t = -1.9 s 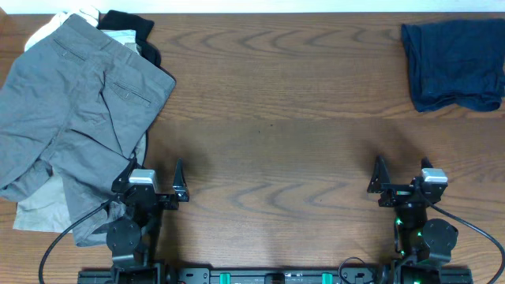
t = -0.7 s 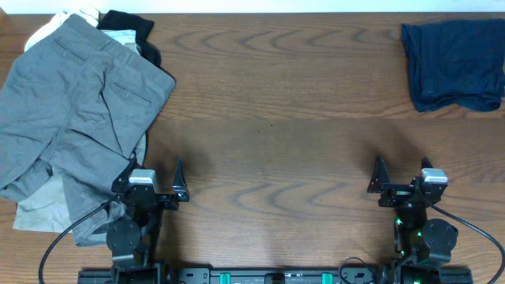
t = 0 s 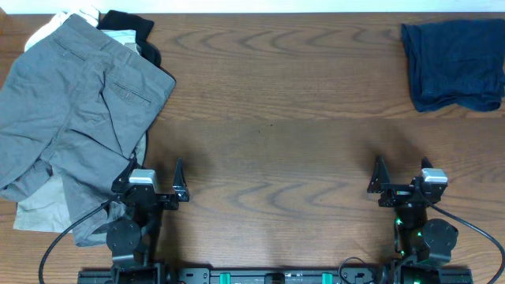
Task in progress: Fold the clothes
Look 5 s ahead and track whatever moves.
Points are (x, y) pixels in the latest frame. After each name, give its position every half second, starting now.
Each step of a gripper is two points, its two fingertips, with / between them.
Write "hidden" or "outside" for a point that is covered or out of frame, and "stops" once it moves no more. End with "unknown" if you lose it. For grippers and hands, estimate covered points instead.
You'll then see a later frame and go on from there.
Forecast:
gray shorts: (77, 122) (77, 122) (77, 122) (77, 122) (77, 122) (77, 122) (77, 122) (77, 122) (79, 121) (97, 118) (165, 126)
robot's left gripper: (138, 157)/(180, 159) (138, 157)/(180, 159) (138, 157)/(180, 159) (144, 160)/(183, 161) (131, 119)/(173, 117) (137, 85)/(177, 86) (142, 104)/(176, 105) (147, 112)/(166, 113) (149, 104)/(149, 104) (195, 66)/(196, 66) (294, 96)/(295, 96)
robot's right gripper: (379, 157)/(421, 159) (381, 153)/(424, 154) (379, 153)/(422, 153) (372, 154)/(414, 152) (369, 99)/(408, 94) (348, 68)/(375, 63) (339, 80)/(364, 79) (328, 84)/(354, 83) (331, 84)/(356, 82) (333, 83)/(356, 82) (371, 76)/(398, 80)

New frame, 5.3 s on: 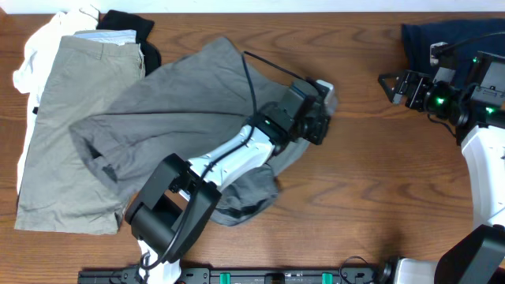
gray shorts: (206, 131) (218, 131) (225, 131) (225, 131) (225, 131) (260, 134) (299, 138) (305, 138) stops
robot's left gripper: (330, 117)/(331, 118) (309, 98)/(340, 112) (200, 85)/(236, 82) (204, 139)/(238, 140) (200, 130)/(235, 131) (202, 130)/(235, 130) (205, 130)/(238, 130) (199, 137)/(225, 135) (185, 139)/(207, 134) (190, 148)/(204, 143) (196, 149)/(206, 146)
robot's right gripper: (380, 77)/(407, 82) (384, 77)/(413, 83) (344, 97)/(374, 101) (336, 107)/(361, 111) (346, 107)/(347, 107) (371, 116)/(371, 116) (421, 99)/(441, 109) (398, 97)/(421, 105) (394, 95)/(417, 101) stops

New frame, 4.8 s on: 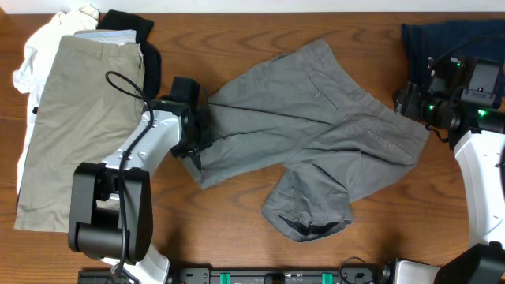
gray shorts: (305, 138) (305, 138) (305, 137) (304, 137) (300, 130) (297, 122) (297, 122) (297, 122) (297, 122) (297, 122) (287, 128)
robot's left gripper: (195, 146)/(206, 142) (202, 139)/(203, 139) (191, 116)/(192, 116) (188, 135)/(188, 135) (192, 105)/(192, 105) (173, 77)/(184, 73) (166, 108)/(199, 96) (194, 142)/(233, 143) (245, 170)/(275, 186) (256, 186)/(257, 187) (197, 165)/(198, 165)
robot's right gripper: (394, 94)/(418, 100) (394, 92)/(419, 99) (393, 92)/(417, 99) (372, 96)/(396, 100) (369, 95)/(393, 100) (366, 87)/(390, 91) (359, 89)/(394, 95) (362, 94)/(396, 101) stops

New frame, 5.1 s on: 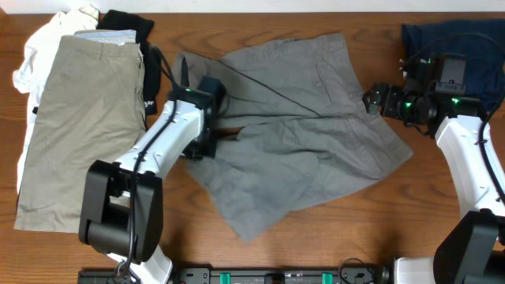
gray shorts: (284, 129) (272, 129) (267, 129) (267, 129) (267, 129) (267, 129) (267, 129) (265, 124) (259, 114) stops
robot's left gripper: (190, 153)/(191, 154) (147, 152)/(181, 154) (178, 161)/(214, 157) (200, 188)/(236, 186) (200, 221)/(234, 214) (207, 226)/(224, 221) (221, 228)/(222, 228) (210, 191)/(211, 191) (181, 169)/(181, 169) (181, 170)/(181, 170) (180, 175)/(181, 175)
robot's right gripper: (364, 97)/(396, 104) (366, 103)/(399, 111) (361, 117)/(394, 116) (347, 128)/(374, 127) (350, 135)/(380, 137) (349, 134)/(380, 135) (349, 135)/(380, 137) (352, 147)/(383, 152) (352, 161)/(377, 167) (336, 177)/(356, 183) (345, 182)/(345, 182)

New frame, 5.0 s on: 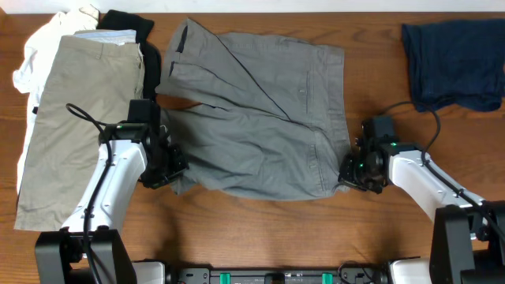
gray shorts: (257, 114) (263, 116) (275, 129) (270, 132) (277, 127) (278, 120) (278, 115) (281, 109) (284, 106) stops
robot's left gripper: (180, 174)/(181, 174) (171, 167)/(172, 167) (155, 170)/(156, 170) (165, 121)/(166, 120) (192, 81)/(193, 81) (205, 68)/(205, 68) (206, 65)/(207, 65) (199, 65)/(211, 63) (178, 68)/(212, 65) (198, 91)/(230, 97) (194, 105)/(213, 107)
robot's right gripper: (344, 182)/(344, 182) (379, 159)/(379, 159) (399, 161)/(399, 161) (398, 125)/(398, 125) (384, 111)/(384, 111) (376, 104)/(376, 104) (377, 88)/(377, 88) (381, 65)/(383, 66) (360, 71)/(391, 75) (356, 100)/(388, 109) (356, 116)/(386, 125)

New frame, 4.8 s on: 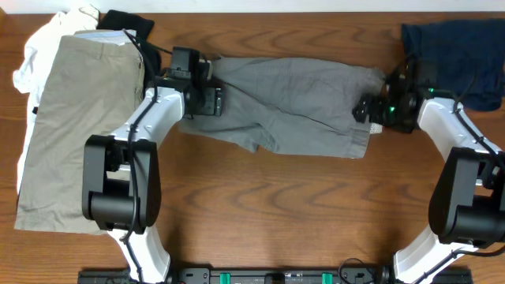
gray shorts: (284, 106) (284, 106) (284, 106) (287, 110) (307, 110) (297, 108) (301, 109) (325, 110) (334, 112) (310, 109) (282, 110)
robot's left gripper: (193, 100)/(219, 103) (197, 108)/(211, 109) (193, 108)/(208, 108) (197, 110)/(204, 110) (216, 123)/(219, 123) (211, 122)/(213, 122) (220, 113)/(220, 113) (231, 108)/(232, 108) (210, 106)/(233, 106) stops
robot's right gripper: (354, 113)/(386, 122) (354, 113)/(382, 121) (338, 114)/(356, 120) (353, 127)/(353, 127) (385, 110)/(386, 110) (352, 96)/(352, 96) (372, 102)/(372, 102) (408, 108)/(408, 109) (408, 106)/(409, 106) (361, 82)/(362, 82) (283, 95)/(283, 95)

